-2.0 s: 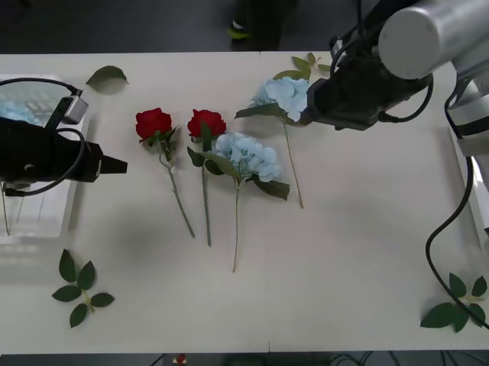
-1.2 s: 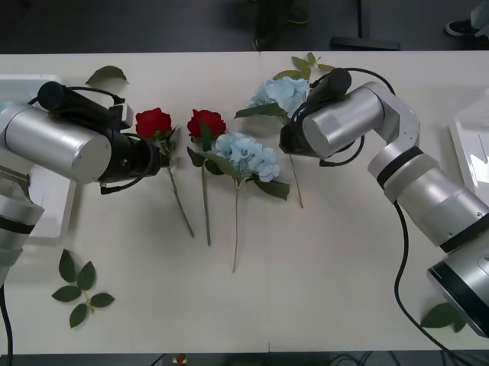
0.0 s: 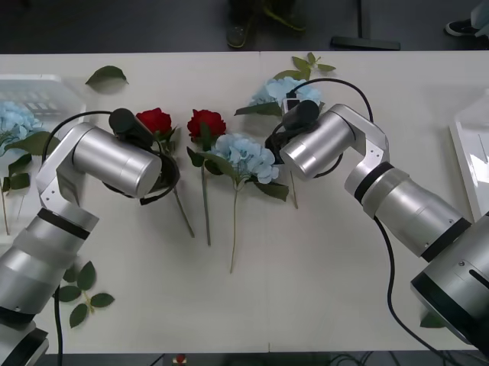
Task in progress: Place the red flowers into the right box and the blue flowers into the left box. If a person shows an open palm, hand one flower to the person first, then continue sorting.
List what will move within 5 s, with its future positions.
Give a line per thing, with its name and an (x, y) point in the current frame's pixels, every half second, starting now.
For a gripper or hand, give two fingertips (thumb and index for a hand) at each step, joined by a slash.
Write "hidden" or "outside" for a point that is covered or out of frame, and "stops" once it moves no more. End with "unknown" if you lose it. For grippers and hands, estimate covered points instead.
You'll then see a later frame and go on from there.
red rose: (163, 159) (163, 159) (159, 162) (157, 164) (150, 120) (152, 76) (181, 48) (243, 40) (273, 44) stops
blue hydrangea: (283, 123) (296, 104) (342, 57) (364, 28) (354, 33) (381, 74) (391, 137) (364, 167) stops
robot's left gripper: (177, 175)/(142, 185) (182, 176)/(148, 187) (171, 183)/(158, 187) (167, 188)/(167, 188) (146, 146)/(146, 146) (143, 119)/(143, 118) (189, 94)/(189, 94) (249, 75)/(249, 75) (278, 82)/(278, 82) stops
robot's right gripper: (283, 150)/(284, 150) (293, 132)/(293, 132) (342, 88)/(342, 88) (391, 71)/(392, 70) (360, 88)/(361, 88) (411, 119)/(412, 119) (398, 169)/(398, 169) (363, 194)/(371, 193) (357, 187)/(379, 186) (378, 156)/(404, 152) (320, 163)/(339, 155)

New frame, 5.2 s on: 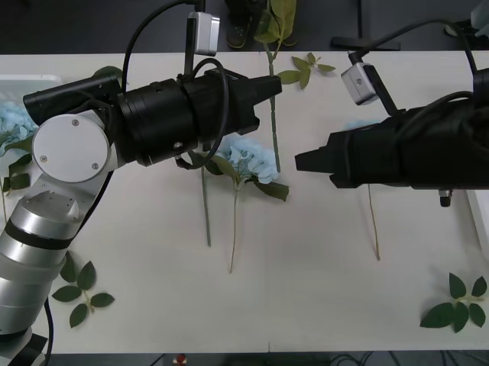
red rose: (273, 44) (273, 43) (273, 42) (300, 39) (369, 33) (439, 27) hidden hidden hidden hidden hidden
robot's left gripper: (278, 81)/(278, 81) (278, 81)/(278, 81) (279, 80)/(278, 80) (282, 77)/(277, 75) (298, 81)/(265, 70) (286, 82)/(254, 70) (225, 96)/(190, 94) (185, 123)/(142, 130) (195, 149)/(151, 156) (202, 170)/(161, 174) (208, 187)/(168, 188)
robot's right gripper: (299, 160)/(319, 153) (259, 144)/(280, 139) (251, 134)/(260, 132) (251, 125)/(252, 125) (280, 112)/(281, 112) (424, 119)/(425, 119) outside outside outside outside outside

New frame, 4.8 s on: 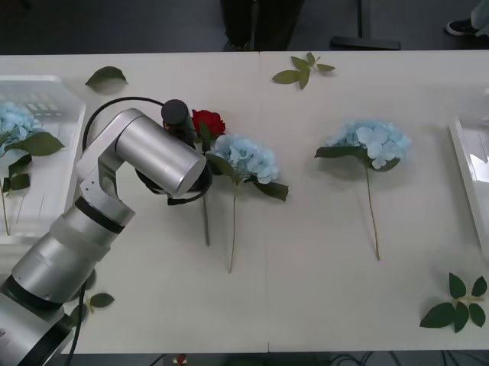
red rose: (206, 162) (206, 162) (206, 162) (204, 162) (202, 162) (197, 158) (189, 138) (198, 102) (222, 69) (253, 47) (285, 24)
robot's left gripper: (207, 181)/(166, 183) (208, 189)/(168, 191) (211, 204)/(171, 203) (210, 204)/(185, 204) (197, 205)/(197, 205) (197, 205)/(197, 205) (167, 180)/(167, 180) (183, 163)/(182, 163) (217, 133)/(217, 133) (261, 94)/(261, 94) (297, 87)/(296, 87)
robot's right gripper: outside outside (426, 165)/(462, 169) (377, 173)/(412, 180) (372, 180)/(409, 186) (418, 153)/(458, 161) (397, 167)/(421, 153) (366, 175)/(385, 154) (358, 170)/(378, 148) (341, 154)/(358, 139) (307, 139)/(323, 134)

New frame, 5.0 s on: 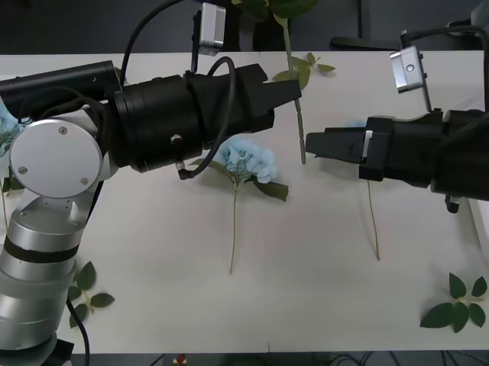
red rose: (285, 24) (285, 20) (285, 20) (285, 20) (296, 15) (385, 11) (445, 9) hidden hidden (394, 2) (394, 3)
person's hand: outside outside outside outside outside outside (301, 42)/(326, 58) (302, 58)/(329, 76) (285, 44)/(316, 64) outside outside
robot's left gripper: (297, 87)/(296, 87) (297, 81)/(296, 81) (296, 81)/(296, 82) (296, 81)/(296, 82) (306, 78)/(292, 83) (320, 73)/(285, 86) (289, 83)/(256, 92) (281, 82)/(248, 89) (282, 81)/(250, 88) (285, 78)/(252, 85) (285, 78)/(252, 85)
robot's right gripper: (307, 139)/(323, 134) (297, 126)/(313, 126) (265, 117)/(283, 118) (275, 116)/(276, 116) (288, 113)/(288, 113) (380, 105)/(380, 105) (463, 61)/(463, 62) outside outside outside outside

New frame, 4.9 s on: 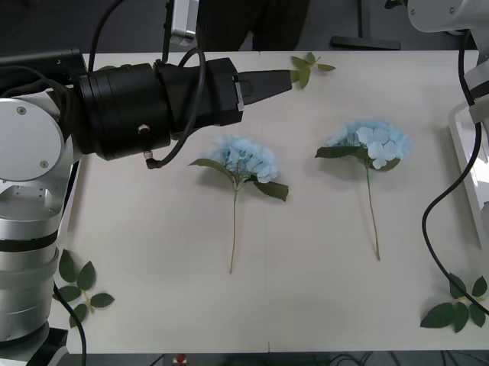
blue hydrangea: (366, 168) (366, 168) (366, 168) (366, 168) (366, 168) (366, 168) (366, 168) (367, 168) (369, 168) (370, 168) (393, 137)
robot's left gripper: (285, 78)/(252, 85) (285, 78)/(252, 85) (285, 78)/(252, 85) (286, 78)/(254, 85) (257, 132)/(219, 132) (256, 186)/(211, 177) (245, 188)/(201, 176) (258, 196)/(216, 188) (257, 209)/(217, 199) (262, 212)/(229, 205) (243, 209)/(243, 209)
robot's right gripper: outside outside outside outside (444, 89)/(477, 101) (391, 180)/(432, 182) (354, 191)/(392, 193) (344, 197)/(380, 199) (361, 192)/(375, 193) (370, 197)/(370, 197) (395, 165)/(395, 165)

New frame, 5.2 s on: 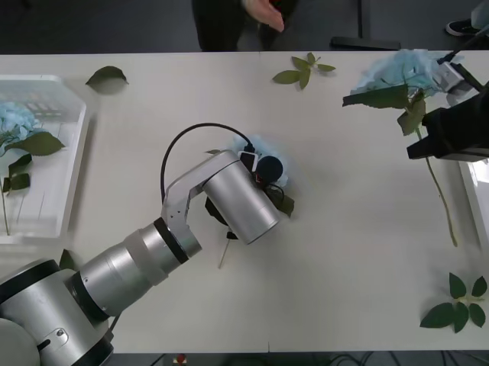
blue hydrangea: (410, 116) (423, 55) (349, 4) hidden hidden hidden hidden hidden hidden hidden hidden
blue hydrangea: (249, 185) (228, 167) (202, 156) stops
person's hand: (269, 12)/(281, 30) (258, 50)/(290, 85) (283, 9)/(292, 52) outside outside outside outside outside (252, 28)/(281, 30) (233, 33)/(269, 48) (215, 37)/(258, 65)
robot's left gripper: (240, 206)/(240, 206) (219, 193)/(218, 193) (192, 182)/(192, 182) stops
robot's right gripper: (411, 153)/(411, 153) (418, 98)/(418, 98) outside outside outside outside outside outside outside (383, 100)/(416, 104) (388, 188)/(397, 157)

